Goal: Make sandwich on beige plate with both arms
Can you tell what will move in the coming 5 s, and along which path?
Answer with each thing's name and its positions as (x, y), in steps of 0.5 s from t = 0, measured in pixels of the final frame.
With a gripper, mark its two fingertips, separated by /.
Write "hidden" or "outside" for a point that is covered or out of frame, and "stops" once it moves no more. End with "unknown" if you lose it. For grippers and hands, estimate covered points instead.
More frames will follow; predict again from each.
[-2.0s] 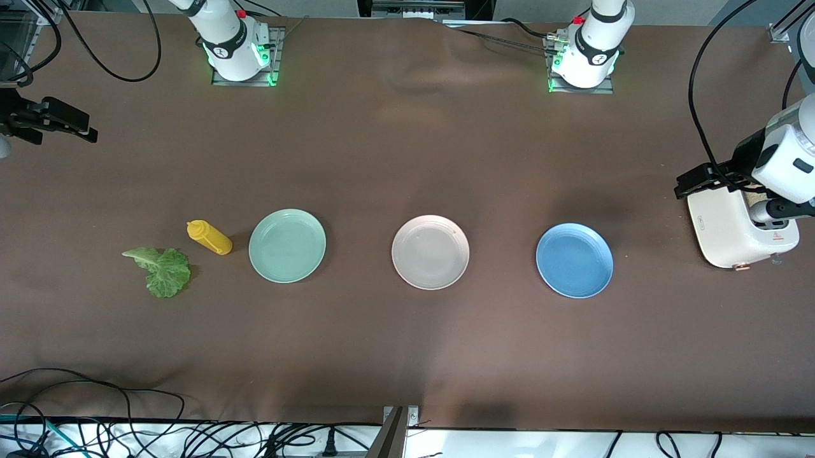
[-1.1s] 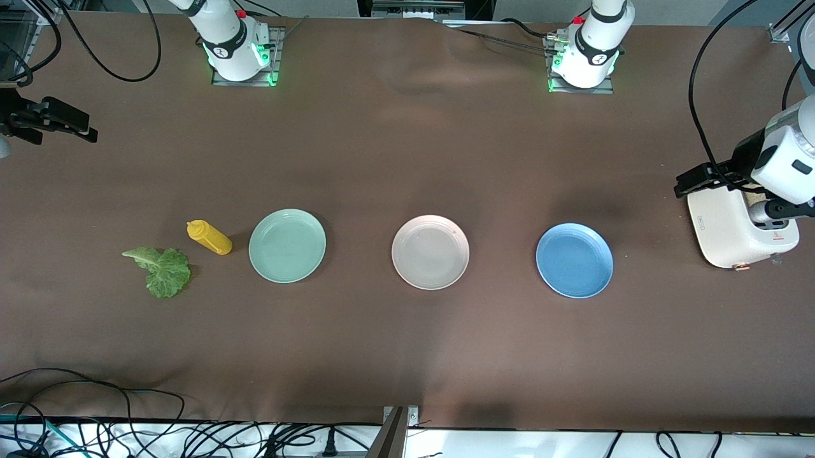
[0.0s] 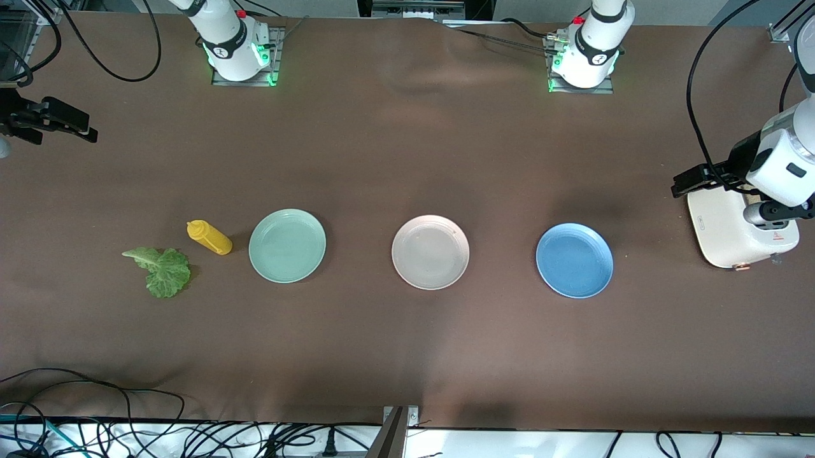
robot's left gripper: (674, 192)/(722, 186) (674, 192)/(721, 185) (674, 191)/(721, 185) (673, 190)/(720, 184) (672, 190)/(719, 184) (672, 190)/(719, 184) (672, 190)/(719, 184) (672, 190)/(719, 184) (673, 190)/(720, 184) (715, 191)/(760, 181) (779, 182)/outside

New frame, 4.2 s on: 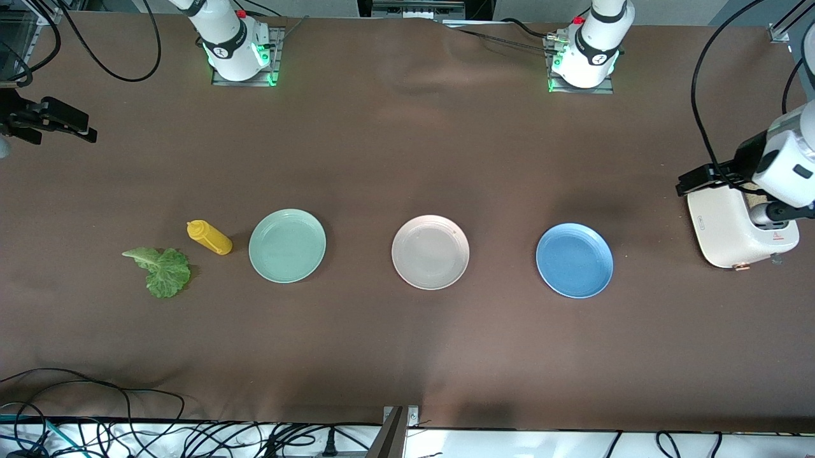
robot's left gripper: (680, 191)/(727, 183) (748, 188)/(792, 176) (785, 182)/outside (765, 190)/(810, 184) (757, 191)/(801, 184) (752, 190)/(793, 183) (749, 187)/(790, 181) (749, 186)/(790, 181) (744, 185)/(782, 180) (748, 182)/(762, 181) (756, 181)/(760, 180)

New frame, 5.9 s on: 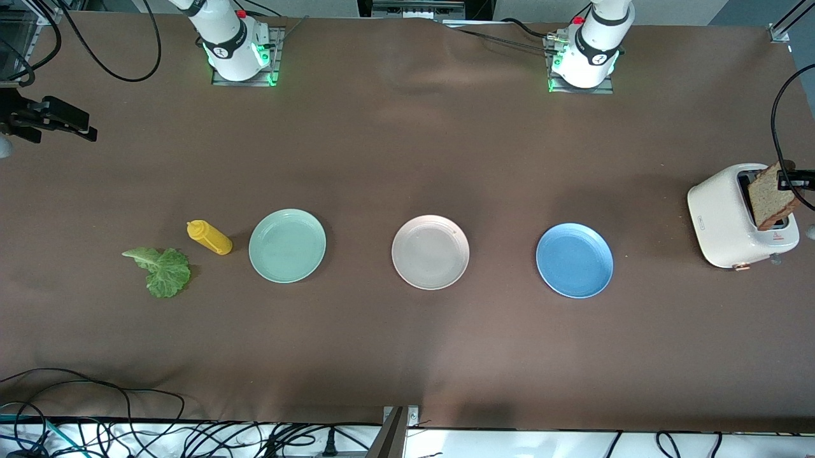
slice of brown bread: (772, 197) (726, 205) (663, 215) (581, 232) (503, 245) (440, 253) (421, 263) (415, 255) (417, 250) (419, 244) (421, 244)
robot's left gripper: (780, 174)/(784, 174) (736, 185)/(739, 184) (665, 195)/(667, 194) (573, 214)/(575, 212) (492, 232)/(495, 231) (425, 235)/(427, 234) (410, 248)/(412, 247) (402, 241)/(404, 239) (405, 238)/(407, 236) (407, 229)/(410, 227) (413, 231)/(415, 230)

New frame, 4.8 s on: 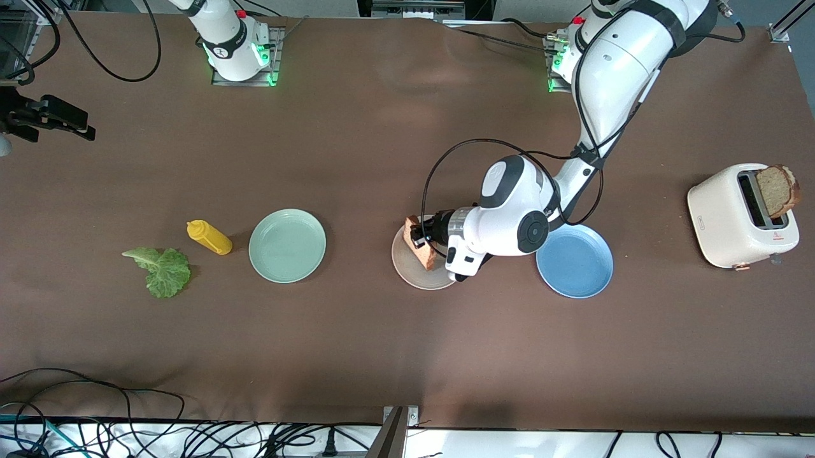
robot's left gripper: (410, 228)/(412, 227) (411, 232)/(413, 230) (404, 236)/(406, 235) (405, 239)/(407, 238) (406, 241)/(413, 236) (407, 241)/(428, 228) (413, 229)/(443, 214) (446, 229)/(475, 212) (533, 239)/(566, 221) (621, 238)/(659, 221) (684, 227)/(726, 212)
robot's right gripper: (38, 136)/(90, 135) (38, 136)/(91, 135) (37, 136)/(89, 135) (36, 136)/(88, 135) (35, 136)/(88, 135) (35, 136)/(88, 135) (35, 136)/(88, 135) (36, 136)/(89, 135) (37, 136)/(90, 136) (53, 142)/(104, 139) (61, 168)/(110, 163)

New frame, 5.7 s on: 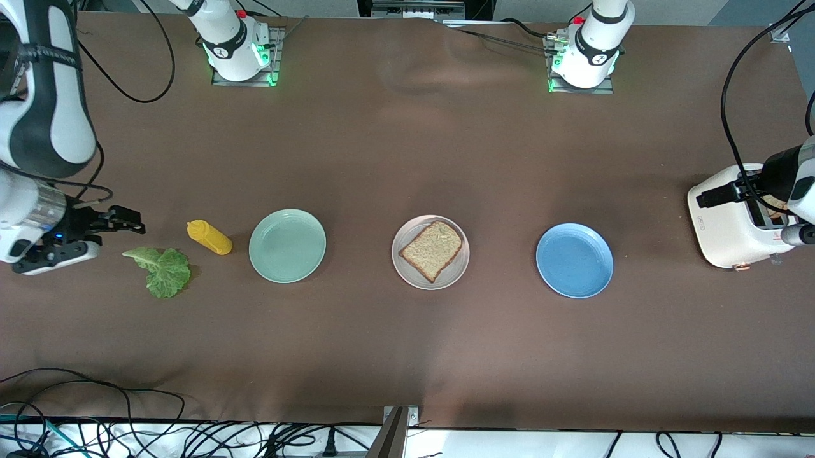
green lettuce leaf: (162, 270) (162, 270) (162, 270) (162, 271) (167, 274) (163, 269) (159, 252) (192, 238) (284, 245) (376, 251) (434, 256)
robot's left gripper: (699, 201)/(745, 190) (707, 190)/(754, 178) (700, 188)/(747, 177) (686, 186)/(733, 177) stops
robot's right gripper: (97, 240)/(137, 229) (115, 261)/(151, 244) (137, 270)/(166, 252) (142, 274)/(169, 253) (152, 270)/(170, 256) (152, 266)/(156, 263) (123, 236)/(126, 233) (178, 222)/(182, 219) (288, 219)/(292, 216) (381, 233)/(385, 232) (431, 241)/(434, 240)

